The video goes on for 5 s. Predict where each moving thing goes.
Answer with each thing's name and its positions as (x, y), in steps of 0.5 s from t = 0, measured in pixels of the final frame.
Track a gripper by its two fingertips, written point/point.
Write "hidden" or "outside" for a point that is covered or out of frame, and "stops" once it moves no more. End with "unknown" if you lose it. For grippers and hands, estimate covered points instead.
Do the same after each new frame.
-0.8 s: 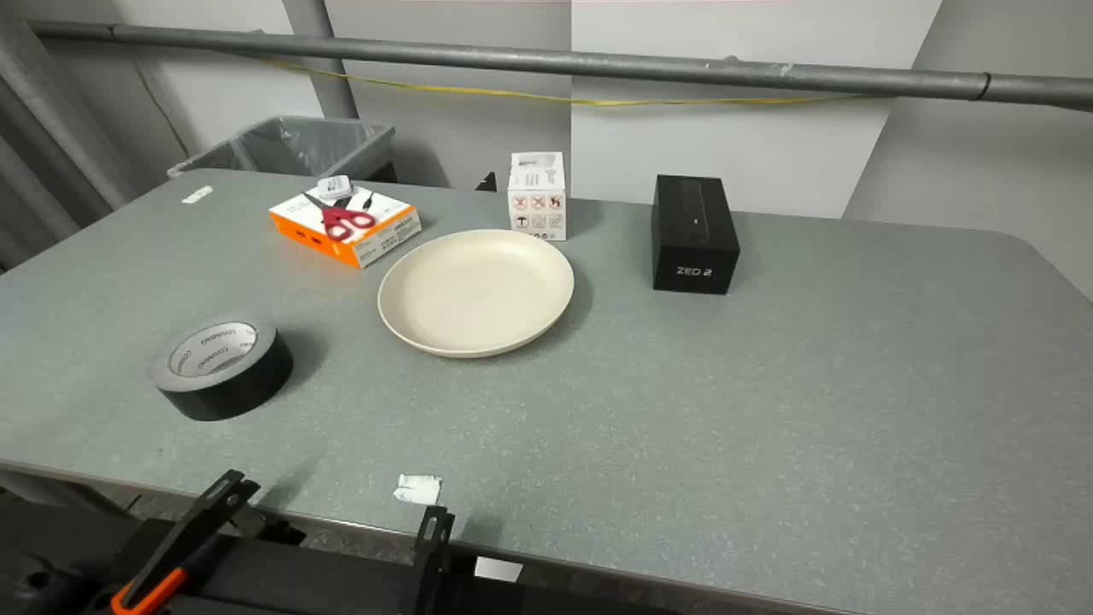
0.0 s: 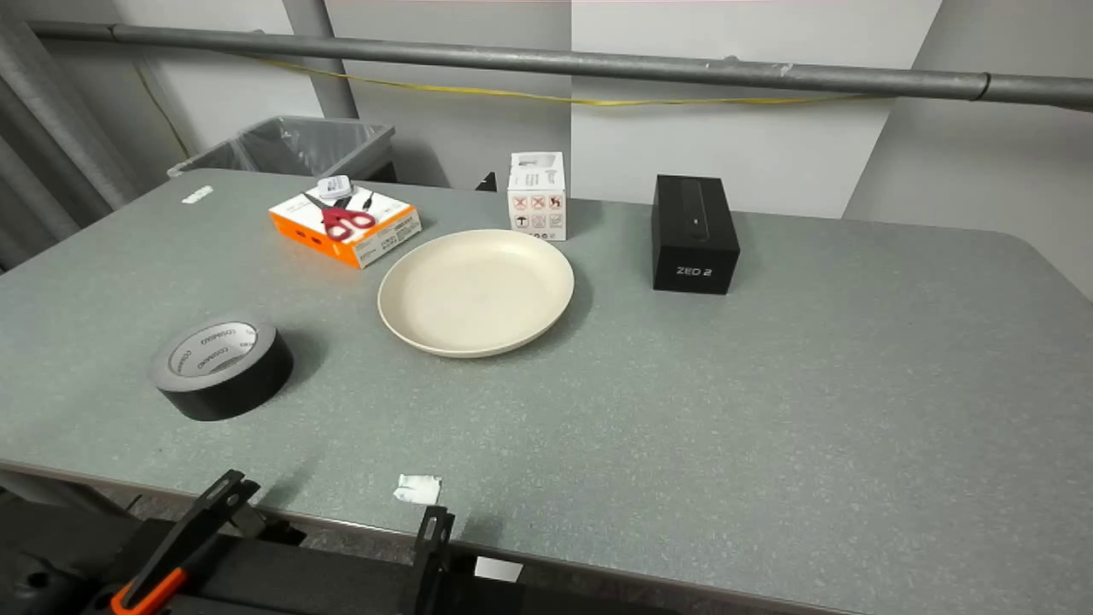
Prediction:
black duct tape roll: (222, 366) (222, 366) (222, 366) (222, 366) (222, 366) (222, 366) (223, 360) (244, 324) (332, 245) (405, 259) (460, 272)
robot gripper: outside (192, 145)/(309, 146) (201, 234)/(309, 226) (200, 259)/(305, 251) (200, 295)/(301, 287) (209, 349)/(297, 341) (236, 360)/(290, 355) (275, 319)/(300, 323) (361, 245)/(383, 253) (431, 262)/(449, 271) (481, 274)/(501, 284)

